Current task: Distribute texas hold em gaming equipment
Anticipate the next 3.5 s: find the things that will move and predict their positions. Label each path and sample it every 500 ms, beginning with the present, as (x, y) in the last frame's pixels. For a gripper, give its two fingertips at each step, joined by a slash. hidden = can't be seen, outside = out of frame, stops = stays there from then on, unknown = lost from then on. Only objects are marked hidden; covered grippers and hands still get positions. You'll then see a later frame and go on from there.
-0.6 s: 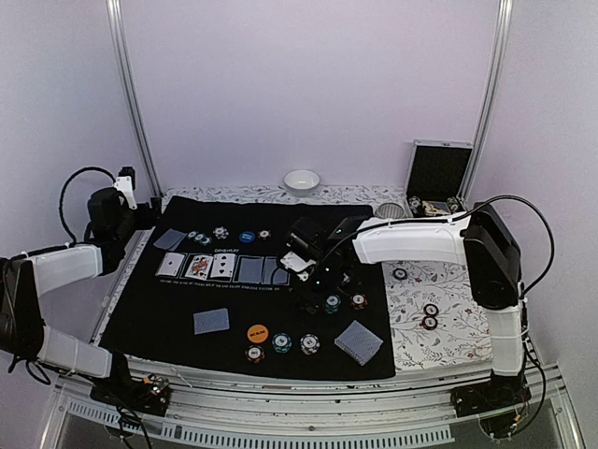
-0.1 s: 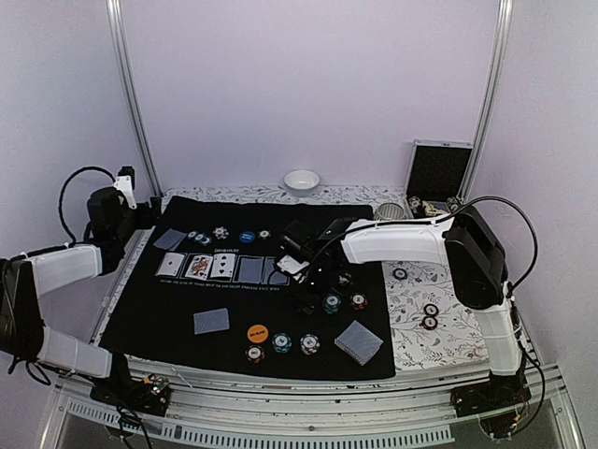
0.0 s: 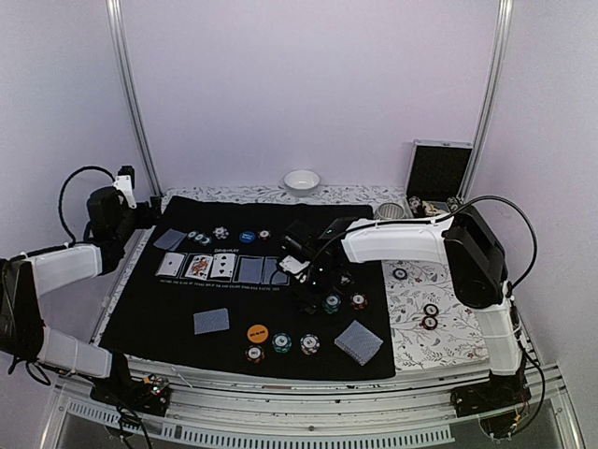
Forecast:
robot's left gripper: (127, 200)/(159, 198) (126, 199)/(159, 197) (126, 199)/(159, 197) (122, 205)/(155, 201) (122, 221)/(154, 219) (142, 234)/(173, 237) (137, 231)/(169, 232) (137, 231)/(168, 232)
robot's right gripper: (303, 308)/(320, 291) (301, 307)/(326, 284) (313, 236)/(343, 216) (469, 212)/(502, 219) (467, 240)/(497, 247) (462, 229)/(493, 232) (455, 236)/(486, 236) (455, 229)/(485, 229)

